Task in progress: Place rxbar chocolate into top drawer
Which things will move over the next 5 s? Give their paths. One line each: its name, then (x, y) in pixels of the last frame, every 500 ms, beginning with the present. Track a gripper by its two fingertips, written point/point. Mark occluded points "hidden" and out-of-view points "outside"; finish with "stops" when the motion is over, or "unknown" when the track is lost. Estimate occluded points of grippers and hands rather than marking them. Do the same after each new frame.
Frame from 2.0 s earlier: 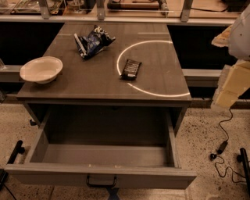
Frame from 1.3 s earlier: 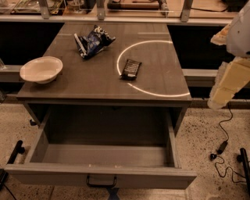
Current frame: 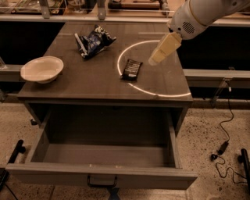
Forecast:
black chocolate rxbar: (131, 70) (131, 70) (131, 70) (131, 70) (131, 70) (131, 70) (131, 71) (135, 66) (144, 49) (142, 51) (139, 58)
robot gripper: (152, 62)/(168, 24) (137, 67)/(150, 34) (130, 72)/(141, 40) (126, 76)/(135, 46) (126, 79)/(132, 53) (128, 79)/(130, 61) (128, 78)/(130, 63) (132, 74)/(134, 58) (141, 60)/(143, 40) (139, 62)/(141, 42) (136, 69)/(137, 47)

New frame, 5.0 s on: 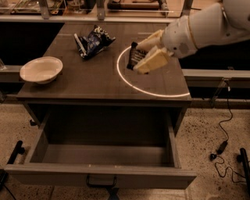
black chocolate rxbar: (139, 58) (143, 75) (148, 93) (135, 117) (125, 138) (121, 138) (118, 139) (115, 138) (115, 141) (116, 142) (118, 142)
robot gripper: (136, 69)/(137, 47) (141, 90)/(141, 63) (146, 111)/(145, 80) (133, 132)/(131, 102) (125, 153)/(121, 124) (120, 153)/(117, 125) (116, 152)/(113, 126) (112, 151)/(111, 127) (112, 154)/(112, 131) (113, 155)/(114, 132) (114, 154)/(116, 133)

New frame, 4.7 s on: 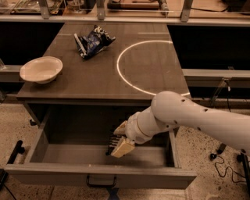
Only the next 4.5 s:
black chocolate rxbar: (117, 143) (118, 142) (120, 142) (122, 140) (123, 141) (123, 145) stops
robot gripper: (113, 155)/(114, 133) (115, 154)/(117, 133) (116, 154)/(119, 133) (117, 151)/(121, 130) (117, 152)/(124, 125) (117, 153)/(126, 124) (122, 149)/(132, 120) (129, 148)/(143, 115) (140, 149)/(154, 109) (150, 153)/(165, 102)

